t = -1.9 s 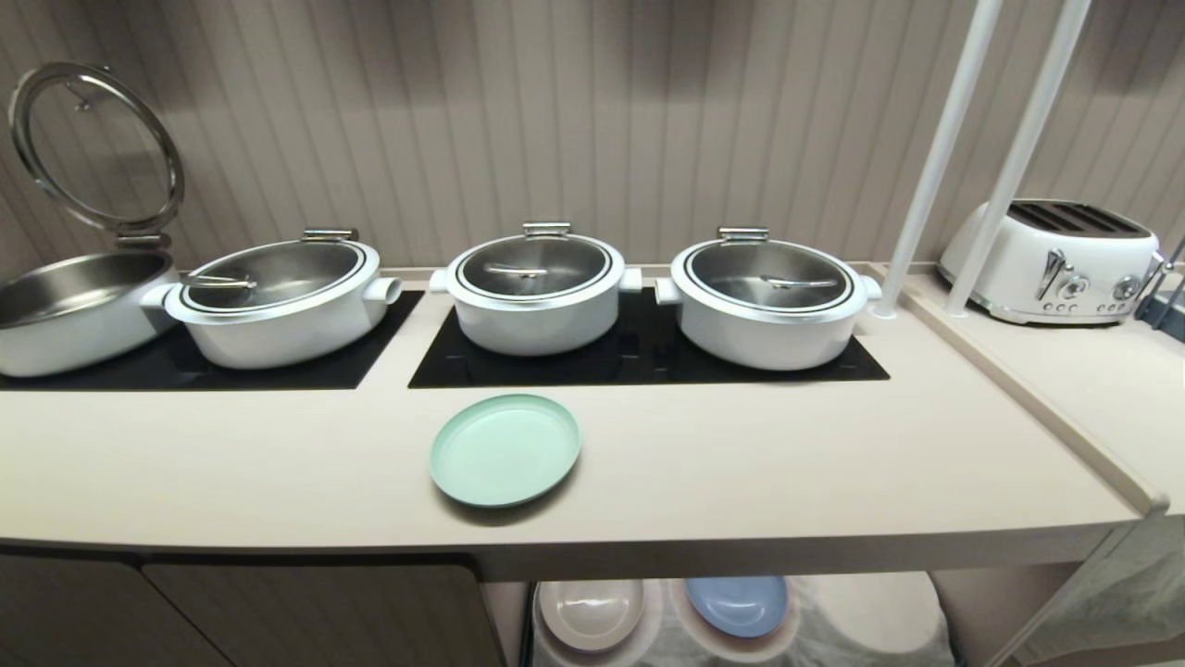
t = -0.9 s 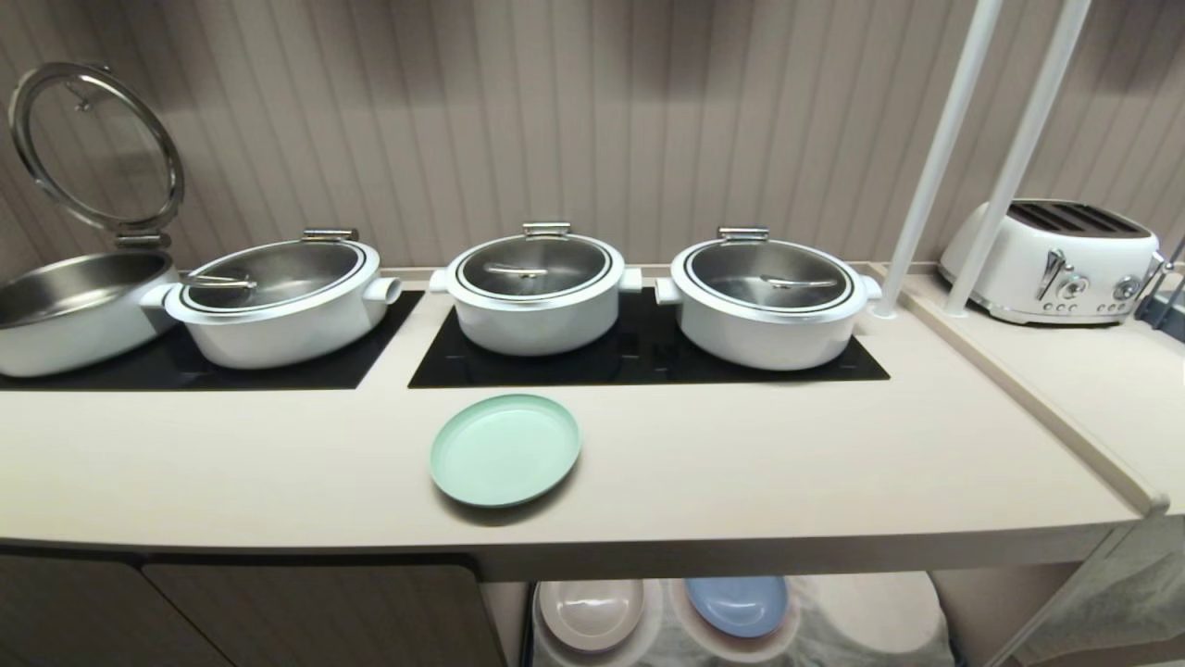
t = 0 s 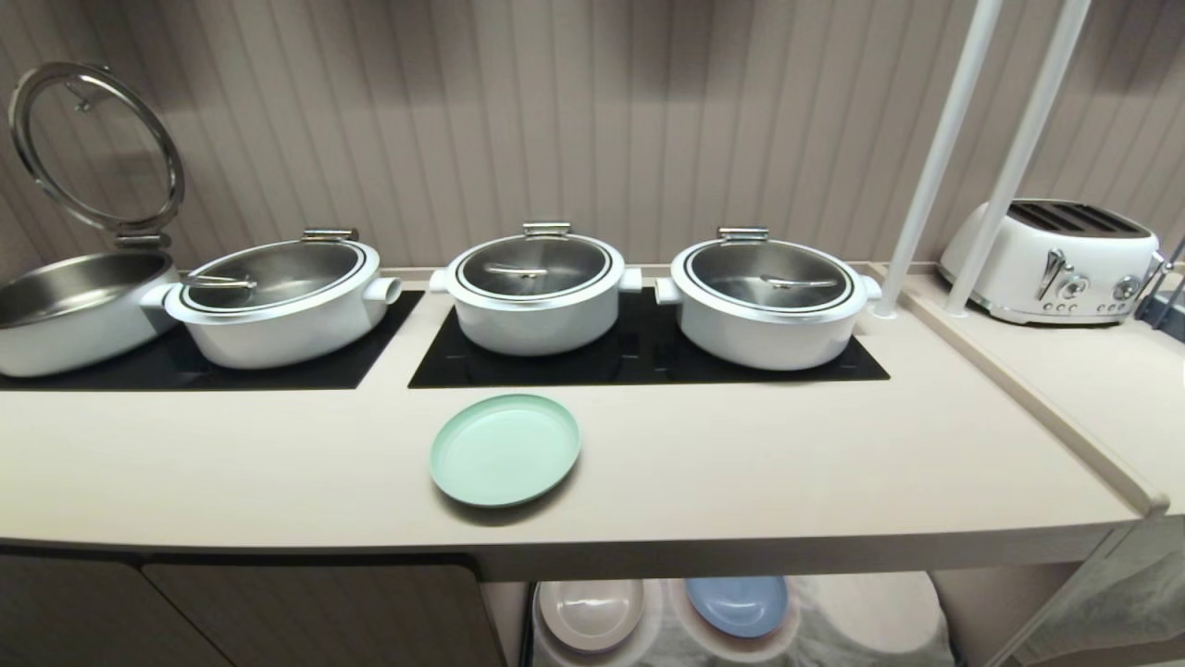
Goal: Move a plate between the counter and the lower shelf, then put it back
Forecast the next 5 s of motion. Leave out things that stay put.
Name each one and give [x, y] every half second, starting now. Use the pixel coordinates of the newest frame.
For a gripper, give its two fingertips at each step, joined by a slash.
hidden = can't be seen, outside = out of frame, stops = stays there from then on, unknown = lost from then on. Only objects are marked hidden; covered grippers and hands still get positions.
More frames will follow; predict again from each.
robot's left gripper: outside outside outside outside outside [69, 480]/[73, 481] [216, 459]/[219, 458] [308, 455]/[310, 454] [367, 441]/[369, 440] [396, 454]/[399, 453] [403, 446]/[420, 440]

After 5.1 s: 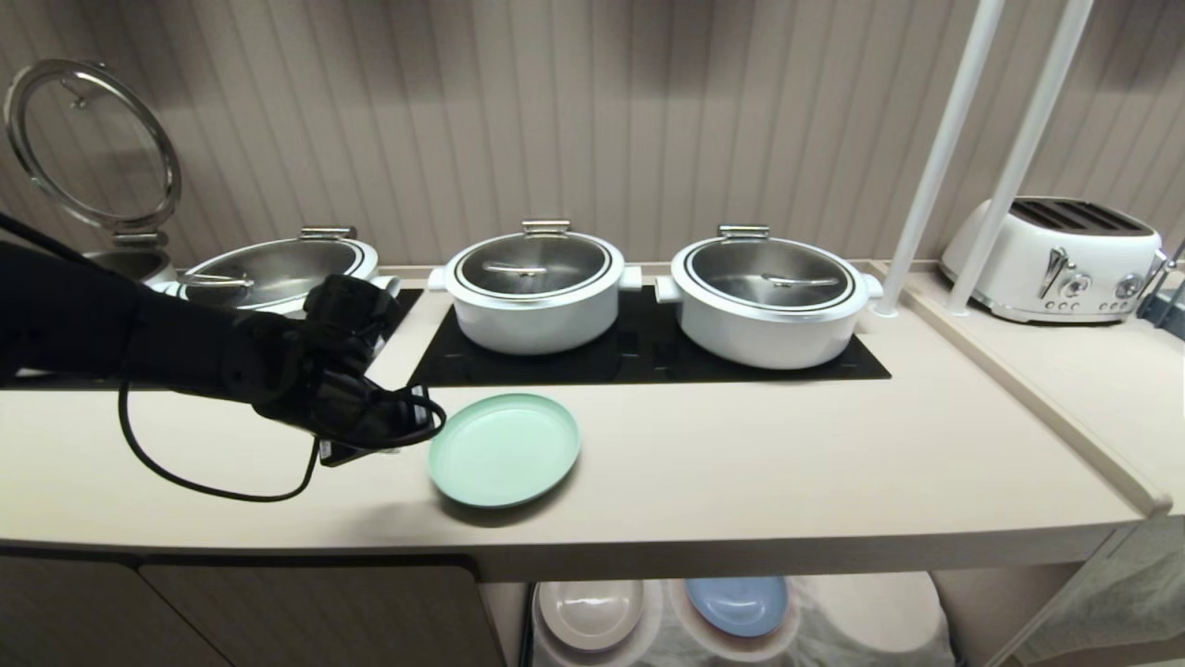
mint green plate: [506, 450] [506, 450] [506, 450] [506, 450] [506, 450] [506, 450] [506, 450] [506, 450] [506, 419] [504, 417] [500, 426]
robot's left gripper: [398, 449]/[429, 437] [387, 449]/[448, 425] [389, 436]/[459, 415] [401, 436]/[470, 418] [401, 447]/[472, 429] [402, 447]/[473, 429] [405, 447]/[476, 429] [420, 444]/[465, 432] [438, 436]/[443, 435] [434, 433]/[439, 432] [428, 438]/[432, 436]

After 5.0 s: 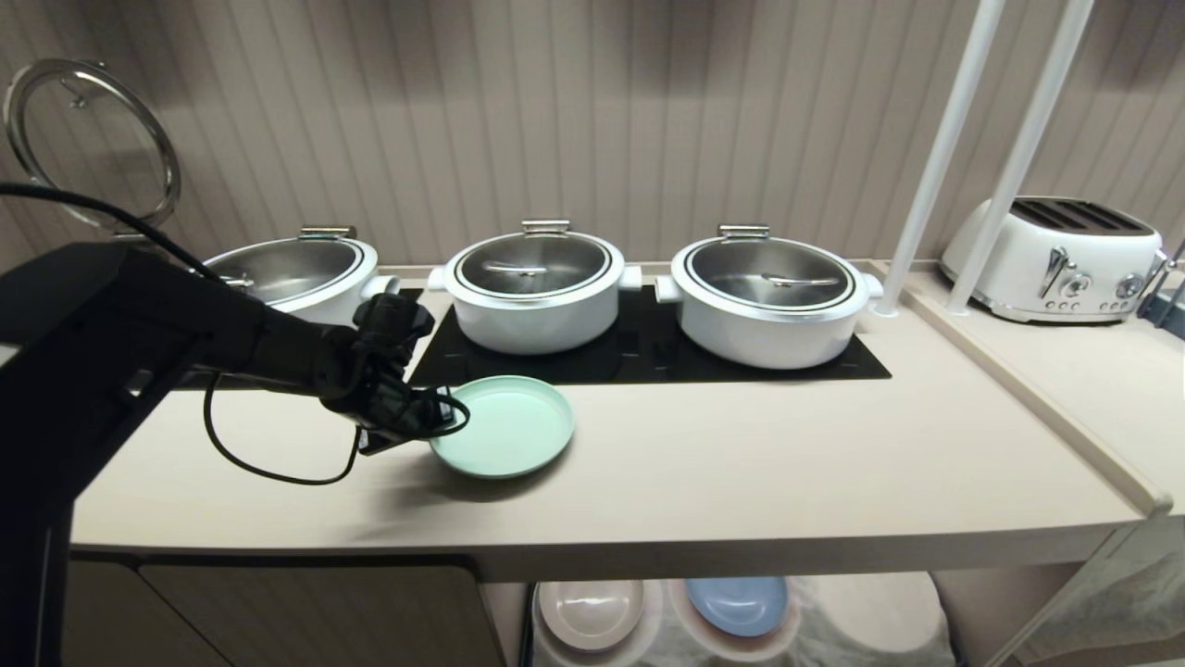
mint green plate: [500, 426] [489, 438] [476, 451] [462, 472] [422, 555] [394, 653] [389, 659] [383, 665] stops
robot's left gripper: [428, 438]/[432, 436] [415, 456]/[419, 454] [398, 471]/[403, 469] [371, 498]/[377, 495] [320, 573]/[325, 570] outside outside outside stops

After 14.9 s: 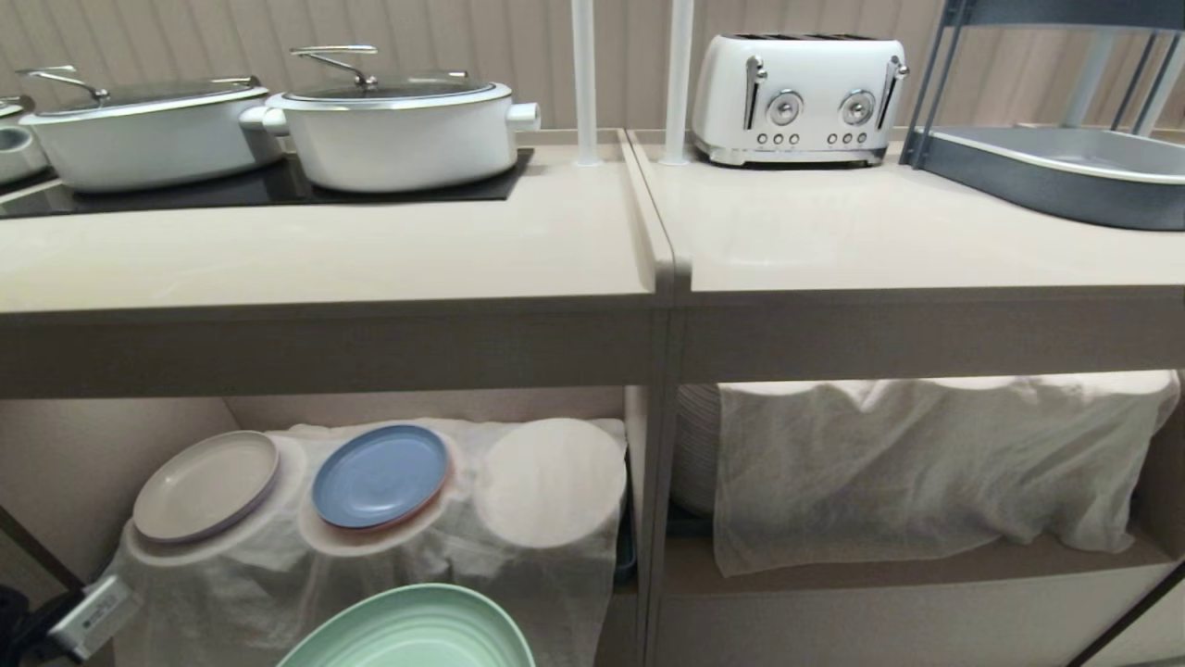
mint green plate: [389, 665] [389, 665] [389, 665] [389, 665] [401, 650] [431, 609] [461, 567] [487, 519] [504, 478] [514, 458] [524, 439]
robot's left gripper: outside outside outside outside outside outside [352, 604]/[357, 601] [399, 535]/[403, 532] [420, 507]/[424, 504] [440, 488]/[444, 486] [451, 465]/[454, 463]

